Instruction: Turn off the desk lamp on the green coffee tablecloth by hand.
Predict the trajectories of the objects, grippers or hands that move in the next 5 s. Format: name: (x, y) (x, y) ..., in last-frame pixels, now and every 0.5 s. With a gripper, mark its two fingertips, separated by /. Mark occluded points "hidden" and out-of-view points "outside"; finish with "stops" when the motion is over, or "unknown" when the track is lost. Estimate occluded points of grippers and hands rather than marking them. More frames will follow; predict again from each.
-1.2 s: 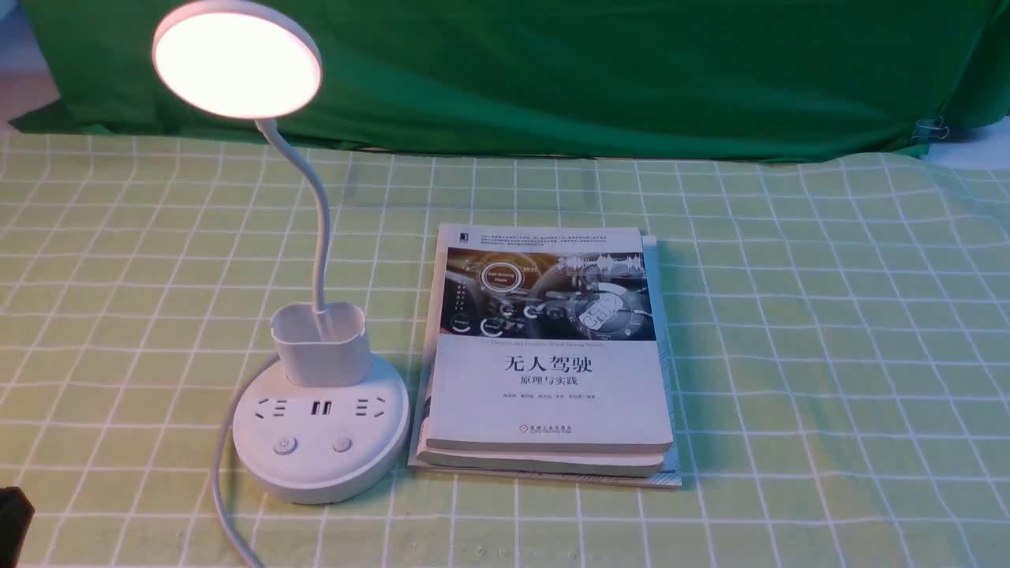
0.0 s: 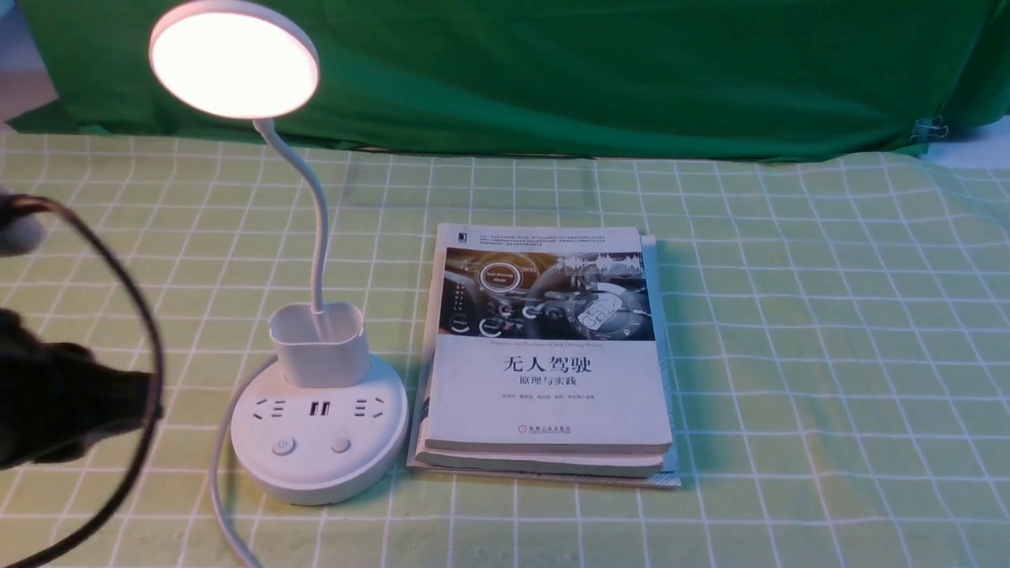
robot's left gripper: (121, 405)/(121, 405) (347, 464)/(347, 464) (349, 455)/(349, 455) (349, 442)/(349, 442) (353, 443)/(354, 443) (350, 427)/(350, 427) (353, 420)/(353, 420) (347, 445)/(348, 445) (269, 379)/(269, 379) (174, 395)/(175, 395) (169, 403)/(171, 403)

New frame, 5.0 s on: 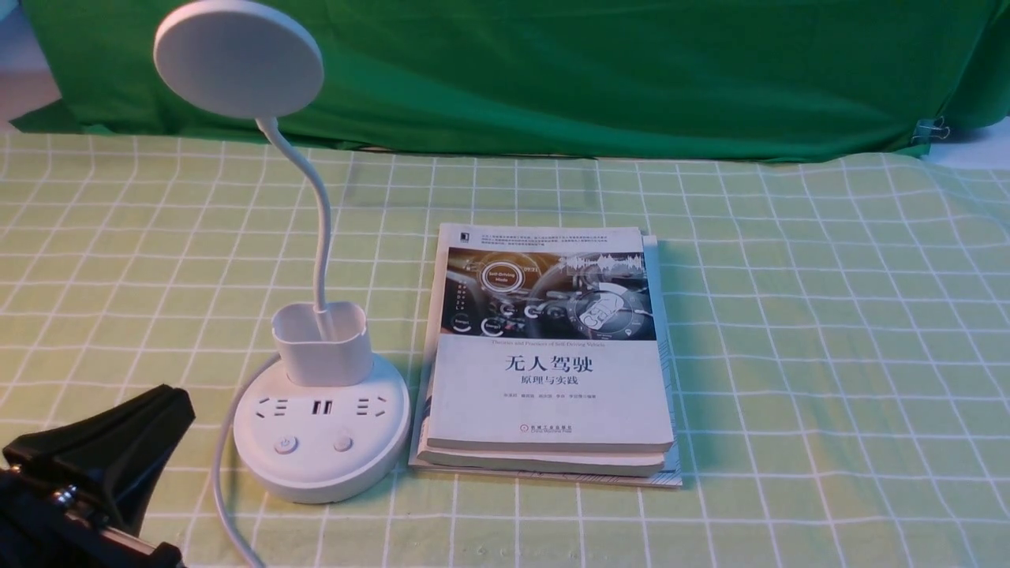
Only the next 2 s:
robot's left gripper: (169, 403)/(171, 403) outside outside stops

